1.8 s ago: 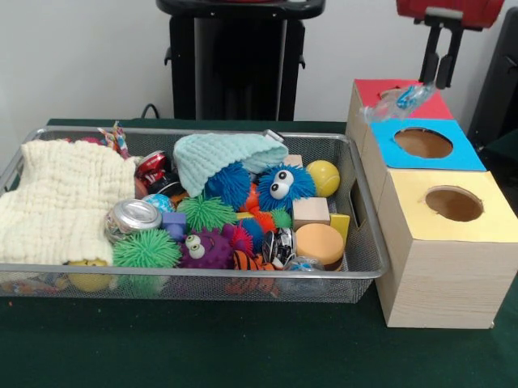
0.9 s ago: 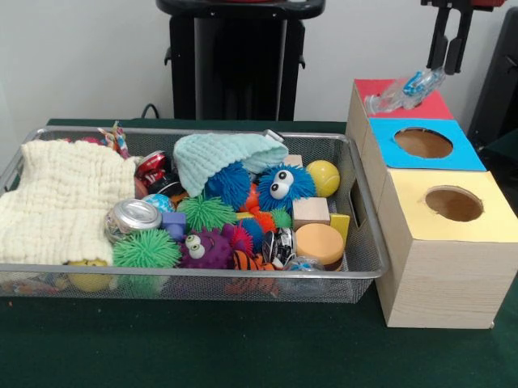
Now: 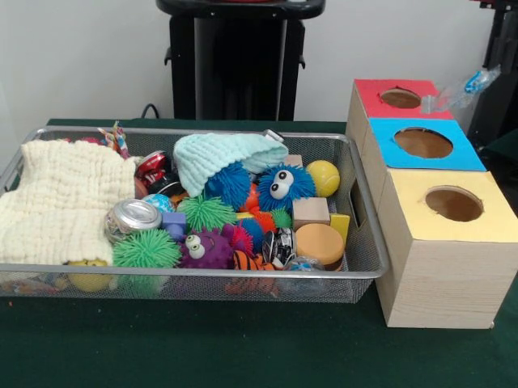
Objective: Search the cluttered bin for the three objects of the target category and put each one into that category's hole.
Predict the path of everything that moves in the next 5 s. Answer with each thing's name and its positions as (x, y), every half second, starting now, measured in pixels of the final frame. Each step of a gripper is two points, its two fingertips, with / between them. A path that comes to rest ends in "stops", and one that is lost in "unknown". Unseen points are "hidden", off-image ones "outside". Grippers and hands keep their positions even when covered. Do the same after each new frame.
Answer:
crushed clear plastic bottle with blue label: (461, 91) (456, 113) (424, 129) (391, 138) (373, 140) (371, 141) (356, 167) (340, 192) stops
gripper: (490, 69)/(490, 69) (488, 90)/(488, 90) (451, 111)/(451, 111) (421, 124)/(421, 124) (395, 135)/(395, 135) (405, 146)/(405, 146) (415, 147)/(415, 147) (416, 148)/(416, 148) (411, 152)/(411, 152) (391, 164)/(391, 164) (385, 166)/(385, 166)

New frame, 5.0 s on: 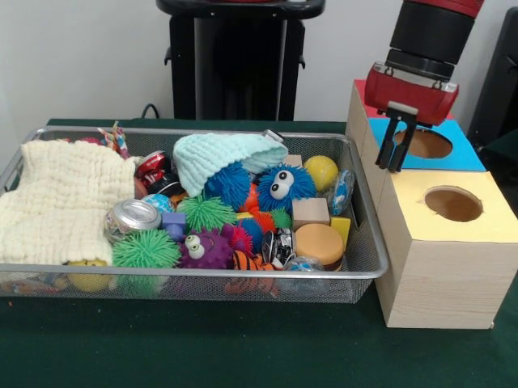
gripper: (380, 167)/(380, 167) (370, 166)/(370, 166) (376, 149)/(376, 149) (361, 145)/(361, 145) (371, 148)/(371, 148) (369, 149)/(369, 149) (360, 147)/(360, 147) (344, 152)/(344, 152) (327, 157)/(327, 157) (343, 155)/(343, 155) (313, 171)/(313, 171)

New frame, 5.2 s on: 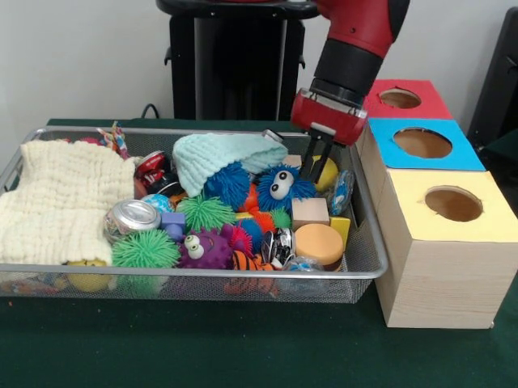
wooden cube: (311, 215) (311, 215) (311, 215) (311, 215) (311, 216) (311, 217) (311, 217) (307, 217) (304, 216) (306, 216) (299, 216)
gripper: (299, 181)/(299, 181) (274, 190)/(274, 190) (247, 195)/(247, 195) (241, 202)/(241, 202) (287, 219)/(287, 219) (329, 224)/(329, 224) (349, 225)/(349, 225) (329, 225)/(329, 225) (329, 224)/(329, 224) (335, 223)/(335, 223) (321, 219)/(321, 219)

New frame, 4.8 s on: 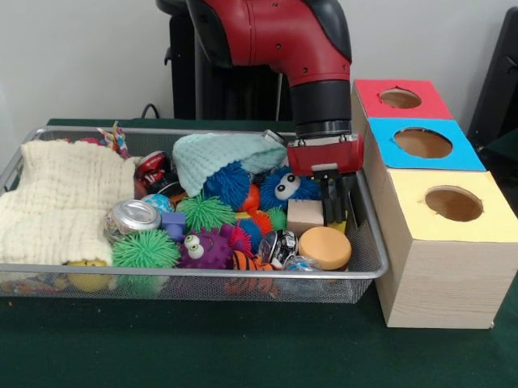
wooden cube: (306, 217) (288, 216) (308, 219) stops
gripper: (328, 221)/(328, 221) (310, 215)/(310, 215) (265, 172)/(265, 172) (224, 139)/(224, 139) (238, 137)/(238, 137) (241, 138)/(241, 138) (239, 136)/(239, 136) (250, 139)/(227, 131) (251, 139)/(226, 130) (251, 135)/(226, 126) (280, 114)/(254, 106)

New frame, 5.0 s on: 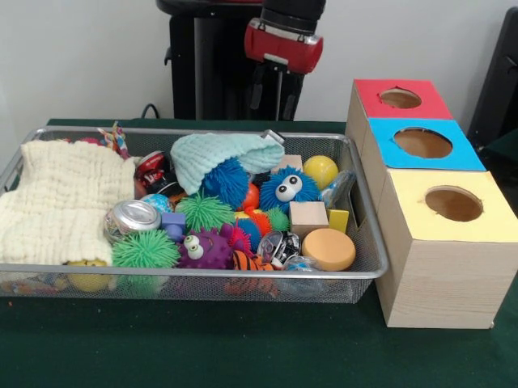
gripper: (281, 114)/(255, 105) (284, 119)/(258, 111) (272, 127)/(246, 123) (292, 137)/(265, 136) (307, 146)/(279, 147) (292, 158)/(264, 158) (269, 167)/(241, 167) (271, 171)/(242, 170) (279, 174)/(250, 174) (276, 189)/(245, 188) (277, 202)/(246, 201)

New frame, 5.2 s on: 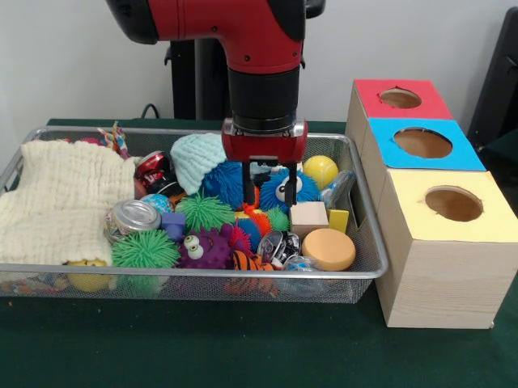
gripper: (281, 205)/(251, 205) (287, 207)/(256, 206) (278, 226)/(246, 224) (256, 250)/(224, 247) (249, 270)/(216, 267) (249, 271)/(216, 267) (251, 275)/(218, 271) (251, 277)/(218, 272) stops

